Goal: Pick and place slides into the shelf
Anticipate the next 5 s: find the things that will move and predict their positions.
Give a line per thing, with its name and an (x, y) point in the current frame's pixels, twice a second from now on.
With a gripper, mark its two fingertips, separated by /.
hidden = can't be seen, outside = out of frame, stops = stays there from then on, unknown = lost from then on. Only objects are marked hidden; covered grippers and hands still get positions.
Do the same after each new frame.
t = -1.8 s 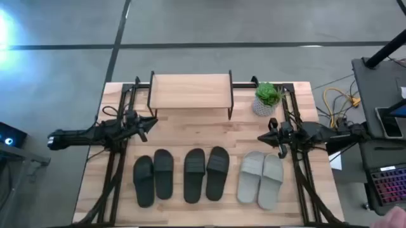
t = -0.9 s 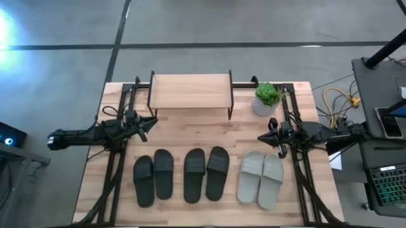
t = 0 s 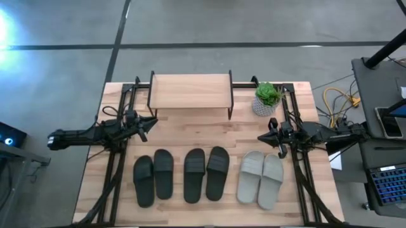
robot's left gripper: (156, 118)/(157, 120) (156, 118)/(157, 120) (156, 117)/(157, 119) (137, 101)/(136, 102) (137, 107)/(135, 108) (138, 115)/(136, 118) (147, 119)/(145, 122) (154, 128)/(152, 131) (156, 131)/(154, 134) (161, 138)/(160, 141) (160, 140)/(159, 142)
robot's right gripper: (258, 138)/(258, 138) (262, 120)/(262, 120) (271, 108)/(271, 108) (266, 101)/(266, 101) (225, 109)/(225, 109) (231, 122)/(235, 118) (233, 150)/(236, 145) (241, 175)/(245, 170) (241, 177)/(243, 172) (223, 178)/(225, 173) (214, 172)/(216, 167)

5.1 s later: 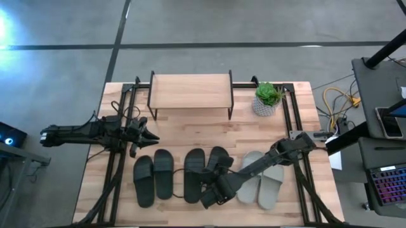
black slide sandal: (217, 174) (217, 174) (216, 174) (217, 165) (215, 153) (209, 130) (203, 108) (202, 93) (202, 88) (203, 88) (205, 91)
robot's right gripper: (214, 172)/(216, 167) (214, 171)/(217, 162) (215, 168)/(218, 159) (220, 156)/(222, 151) (217, 146)/(217, 145) (212, 127)/(212, 127) (201, 100)/(201, 100) (202, 77)/(203, 77) (202, 76)/(202, 76) (201, 79)/(201, 78) (204, 86)/(205, 81)

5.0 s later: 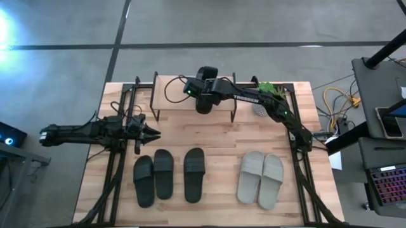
robot's left gripper: (161, 134)/(161, 137) (161, 134)/(161, 136) (161, 134)/(161, 137) (161, 133)/(161, 136) (170, 145)/(169, 148) (189, 138)/(187, 140) (196, 132)/(195, 134) (203, 141)/(203, 145) (197, 143)/(197, 145) (200, 174)/(200, 176) (190, 180)/(190, 181)
robot's right gripper: (204, 86)/(205, 80) (205, 95)/(207, 89) (203, 146)/(203, 139) (210, 159)/(213, 152) (215, 148)/(221, 143) (241, 175)/(245, 167) (234, 159)/(236, 152) (263, 112)/(266, 107) (267, 109)/(270, 104) (267, 114)/(270, 108) (270, 115)/(273, 110)

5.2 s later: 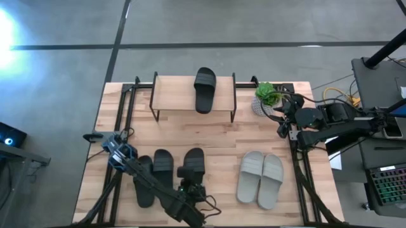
black slide sandal: (194, 175) (194, 175) (194, 175) (194, 175) (195, 166) (192, 147) (178, 105) (177, 85) (183, 87) stops
robot's left gripper: (194, 181)/(194, 182) (196, 172)/(199, 179) (194, 165)/(196, 171) (195, 163)/(197, 168) (194, 152)/(195, 153) (190, 137)/(190, 137) (172, 86)/(172, 86) (174, 68)/(174, 68) (183, 71)/(183, 71) (185, 74)/(185, 74) (184, 75)/(185, 79)

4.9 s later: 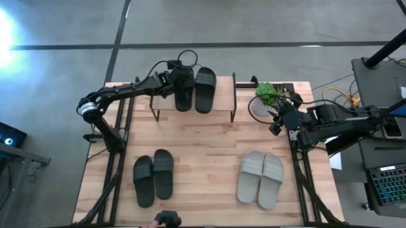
robot's left gripper: (184, 74)/(185, 77) (185, 77)/(186, 81) (186, 81)/(187, 86) (193, 104)/(195, 109) (202, 154)/(204, 158) (176, 192)/(177, 197) (146, 194)/(147, 199) (141, 194)/(144, 197) (133, 186)/(141, 193) (136, 178)/(144, 184) (140, 173)/(145, 181)
robot's right gripper: (268, 111)/(271, 107) (269, 111)/(271, 107) (269, 111)/(272, 107) (267, 120)/(269, 116) (267, 148)/(266, 144) (252, 158)/(252, 154) (239, 169)/(239, 165) (233, 159)/(234, 154) (234, 158)/(235, 153) (241, 156)/(242, 152) (241, 152)/(243, 149)

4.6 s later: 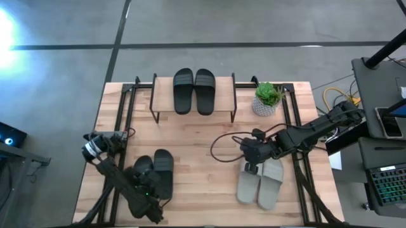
black slide sandal: (144, 181) (143, 180) (143, 178) (142, 176) (141, 174) stops
robot's left gripper: (138, 176)/(145, 182) (140, 172)/(144, 180) (134, 168)/(139, 175) (135, 168)/(139, 174) (138, 170)/(138, 170) (142, 174)/(142, 175) (139, 174)/(141, 182) (136, 170)/(140, 177) (135, 165)/(139, 173) (133, 162)/(138, 168) (135, 161)/(135, 161)
robot's right gripper: (242, 156)/(243, 151) (241, 151)/(243, 148) (240, 151)/(242, 147) (238, 145)/(240, 141) stops

